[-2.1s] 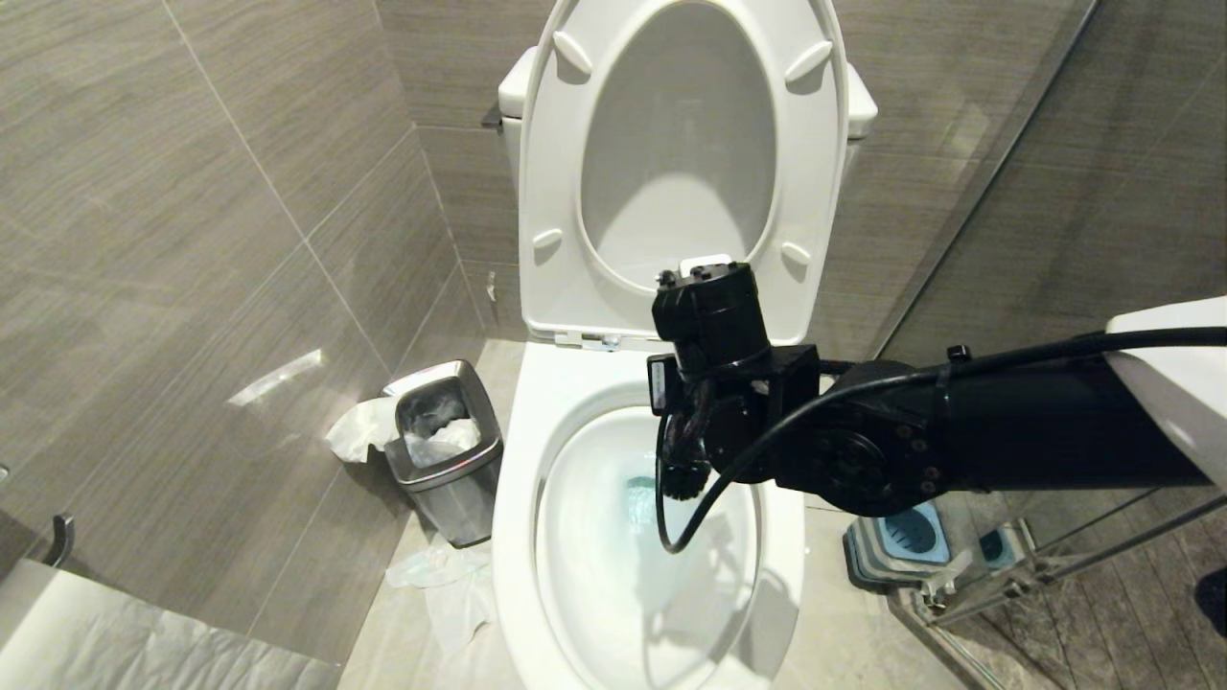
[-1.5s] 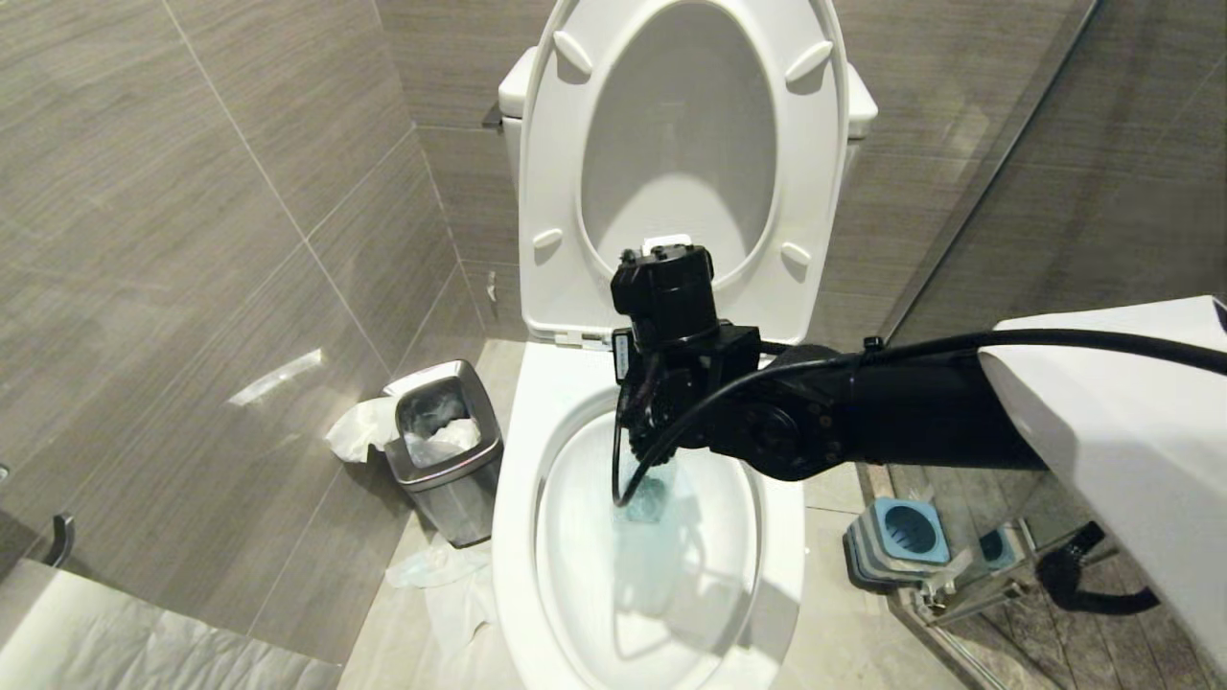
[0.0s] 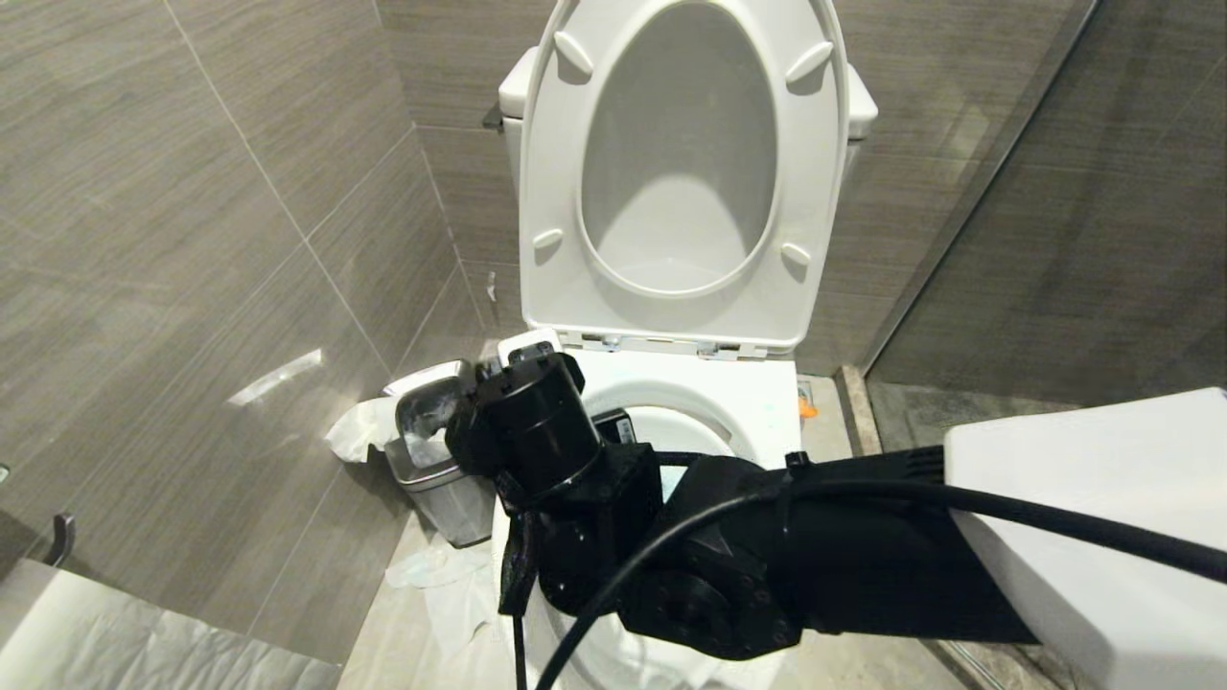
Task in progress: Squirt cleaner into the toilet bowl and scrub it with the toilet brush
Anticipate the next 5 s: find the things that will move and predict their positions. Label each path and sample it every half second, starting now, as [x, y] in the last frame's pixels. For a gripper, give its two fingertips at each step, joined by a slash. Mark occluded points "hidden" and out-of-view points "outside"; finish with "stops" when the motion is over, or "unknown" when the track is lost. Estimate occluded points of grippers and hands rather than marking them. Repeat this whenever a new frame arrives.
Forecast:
toilet brush with white handle and black bristles: [573, 531] [643, 562] [687, 518] [691, 474] [668, 437] [641, 426] [633, 427] [623, 443] [617, 457] [621, 416] [612, 409]
robot's right gripper: [551, 424]/[567, 419] [615, 461]/[632, 455] [685, 438]/[702, 435] [704, 396]/[721, 395] [671, 355]/[686, 354] [648, 358]/[663, 357] [637, 351]/[652, 349] [624, 372]/[637, 371] [624, 398]/[637, 396] [630, 338]/[645, 337] [624, 343]/[639, 341]

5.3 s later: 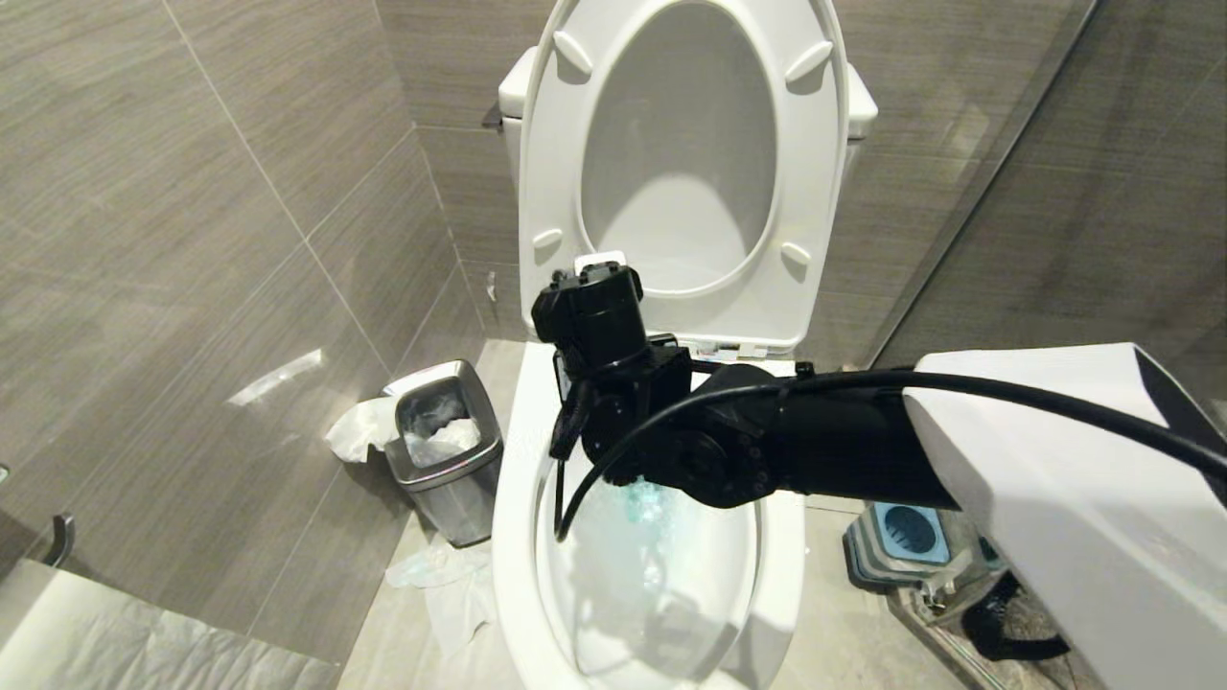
toilet brush with white handle and black bristles: [606, 404] [600, 412] [617, 439] [635, 469] [654, 498] [615, 466] [622, 437] [671, 441] [694, 477] [658, 483] [624, 441]
robot's right gripper: [609, 343]/[623, 342] [604, 352]/[618, 349] [636, 359]/[650, 356] [672, 375]/[687, 372] [650, 419]/[667, 416] [610, 395]/[627, 392] [626, 362]/[641, 360] [674, 355]/[688, 354] [703, 395]/[718, 393] [661, 400]/[677, 398] [611, 369]/[626, 367]

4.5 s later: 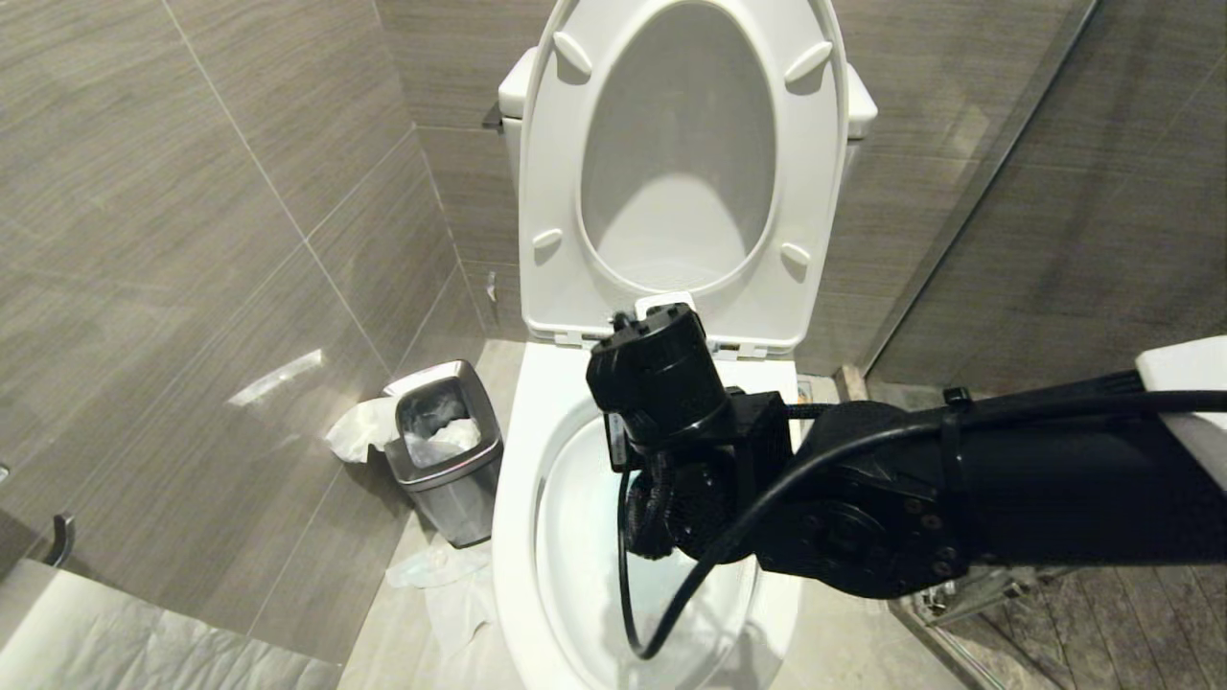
toilet brush with white handle and black bristles: [654, 483] [622, 438] [619, 434] [624, 440] [629, 441] [631, 417] [608, 445] [619, 399] [687, 290] [702, 278] [692, 312]
robot's right gripper: [656, 397]/[672, 395] [612, 367]/[627, 366] [642, 337]/[657, 336] [635, 372]/[648, 372] [637, 358]/[650, 357] [639, 328]/[654, 327] [615, 389]/[629, 387] [619, 341]/[635, 339] [707, 196]/[731, 192] [691, 243]/[714, 240] [690, 247]/[712, 244]

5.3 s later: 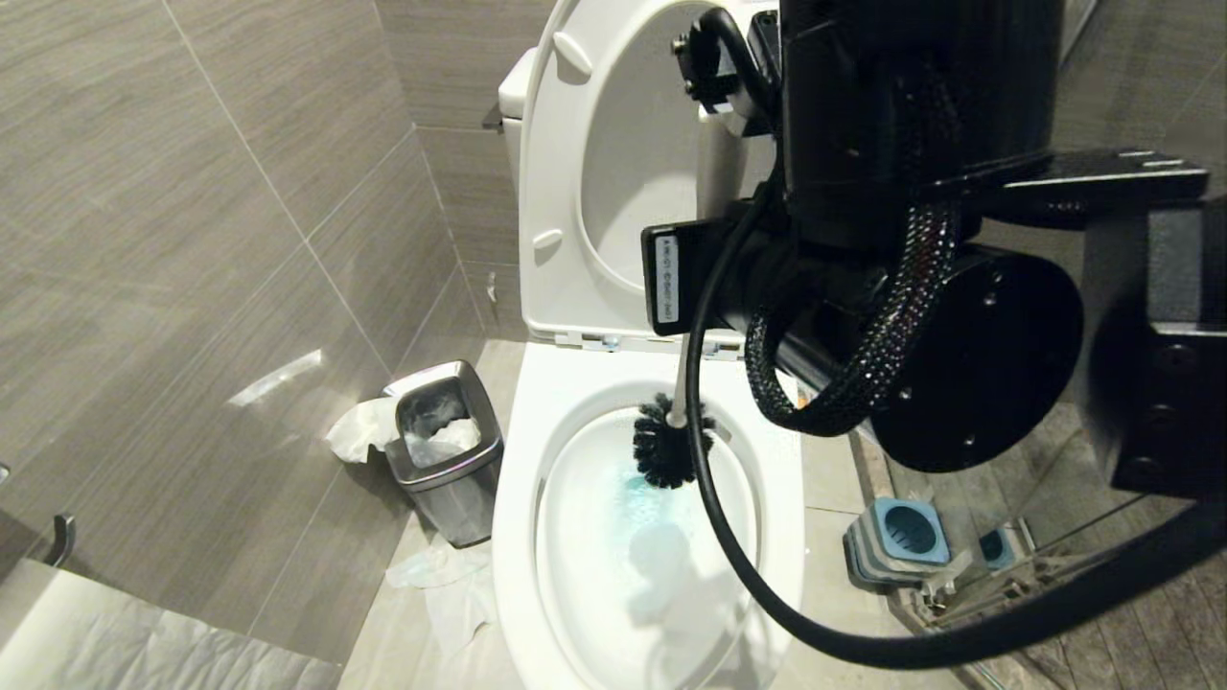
toilet brush with white handle and black bristles: [694, 328] [691, 326] [699, 356] [727, 322] [821, 299] [922, 303] [1000, 332] [1016, 383] [994, 426] [977, 446] [960, 463]
robot's right gripper: [694, 236]/[717, 233] [695, 233]/[718, 231] [693, 262]/[715, 259] [722, 237]/[746, 235] [823, 205]/[848, 203] [938, 223]/[962, 222] [1024, 262]/[1046, 262] [1044, 326]/[1063, 327] [1020, 367]/[1037, 369] [987, 394]/[1001, 395] [976, 409]/[990, 411]

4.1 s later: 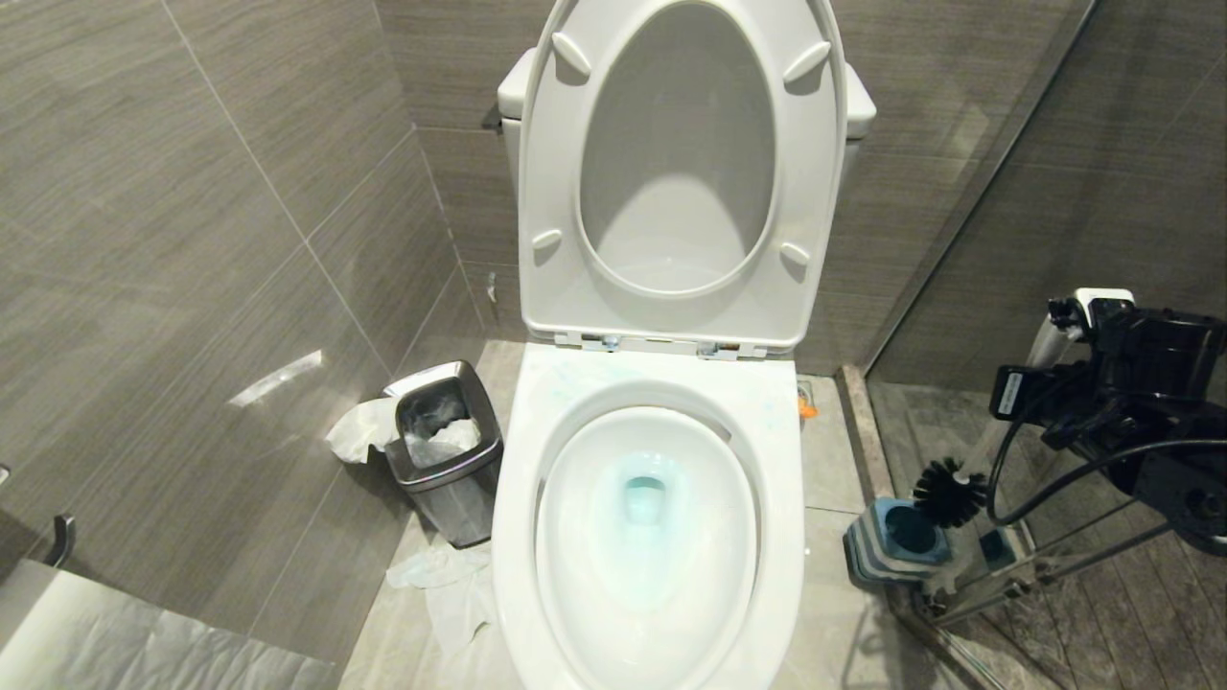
toilet brush with white handle and black bristles: [991, 431] [975, 449] [958, 466] [946, 480] [944, 488] stops
robot's right gripper: [1016, 371]/[1032, 372] [984, 397]/[999, 398] [975, 411]/[989, 413] [961, 427]/[974, 429] [961, 447]/[974, 448] [954, 449]/[984, 452] [942, 450]/[1005, 456] [969, 470]/[1053, 477] [1004, 464]/[1105, 469] [1056, 444]/[1094, 444] [1125, 434]/[1127, 434]

